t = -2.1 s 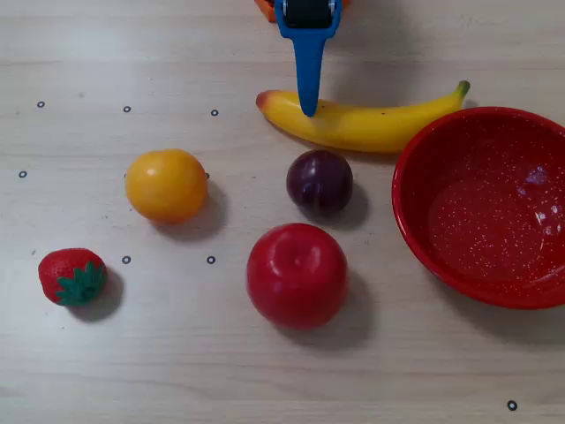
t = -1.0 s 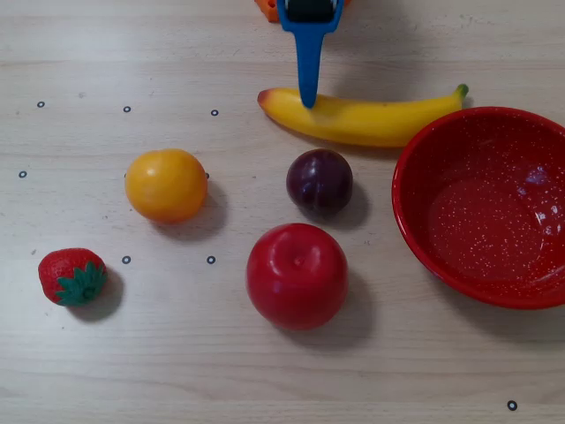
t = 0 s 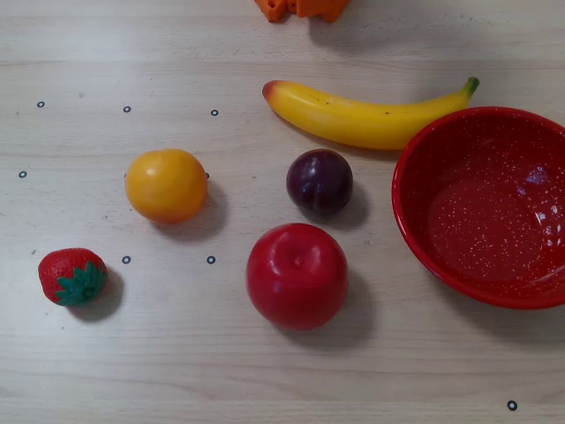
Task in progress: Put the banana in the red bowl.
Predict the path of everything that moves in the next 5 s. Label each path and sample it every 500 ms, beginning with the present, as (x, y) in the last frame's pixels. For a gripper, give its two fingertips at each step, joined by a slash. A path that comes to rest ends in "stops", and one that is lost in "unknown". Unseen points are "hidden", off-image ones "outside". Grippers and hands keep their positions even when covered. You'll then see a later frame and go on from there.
blue robot gripper: outside (367, 42)/(370, 50) (368, 65)/(371, 99) (370, 80)/(374, 137) (372, 95)/(377, 170) (375, 109)/(381, 193) (377, 111)/(383, 201) (374, 102)/(372, 196) (372, 94)/(363, 190) (375, 87)/(366, 179) (373, 88)/(358, 156)

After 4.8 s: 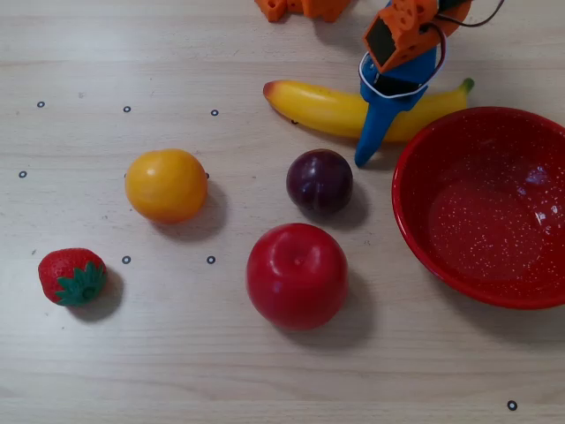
yellow banana: (365, 114) (368, 105) (361, 73) (415, 58) (469, 44) (528, 106) (531, 166) (537, 175) (535, 176) (536, 179) (529, 174)
blue robot gripper: (375, 87)/(359, 165) (371, 91)/(357, 142) (364, 62)/(347, 109) (413, 50)/(407, 101) (467, 37)/(485, 88) (516, 90)/(563, 126) (507, 160)/(563, 185) (481, 181)/(563, 208) (487, 177)/(543, 199) (459, 145)/(474, 156) (374, 115)/(378, 120)

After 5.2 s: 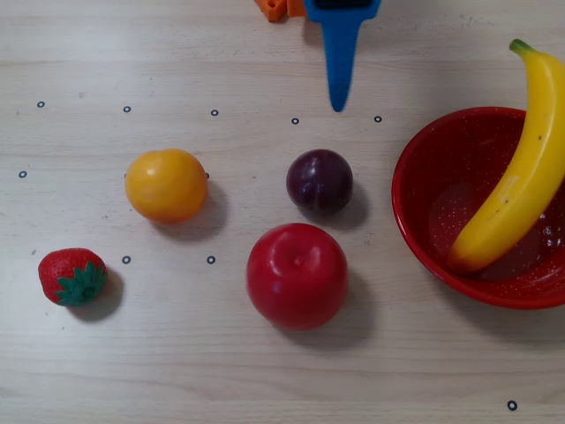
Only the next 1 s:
yellow banana: (523, 169) (531, 175) (539, 180)
blue robot gripper: (336, 106)/(338, 110) (298, 112)/(298, 117) (300, 115)/(300, 120)

